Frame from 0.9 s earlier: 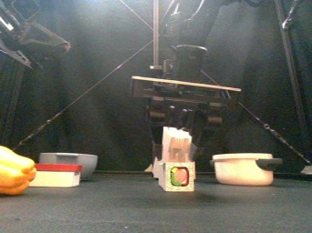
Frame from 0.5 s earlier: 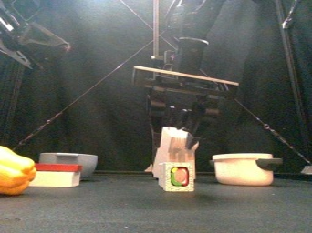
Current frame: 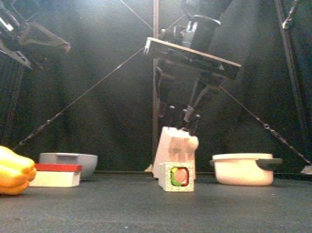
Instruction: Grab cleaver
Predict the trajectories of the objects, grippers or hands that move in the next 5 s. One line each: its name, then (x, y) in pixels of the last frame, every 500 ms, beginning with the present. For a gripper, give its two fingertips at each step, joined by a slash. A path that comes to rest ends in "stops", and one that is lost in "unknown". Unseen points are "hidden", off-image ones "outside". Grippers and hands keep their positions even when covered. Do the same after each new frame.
robot's right gripper: (159, 99)/(188, 105) (156, 84)/(179, 90) (163, 93)/(180, 98) (164, 98)/(181, 102) (166, 107)/(182, 110) (163, 108)/(178, 111) (163, 109)/(178, 112) (163, 109)/(178, 112) (163, 109)/(178, 112) (167, 111)/(174, 112) (167, 111)/(174, 113)

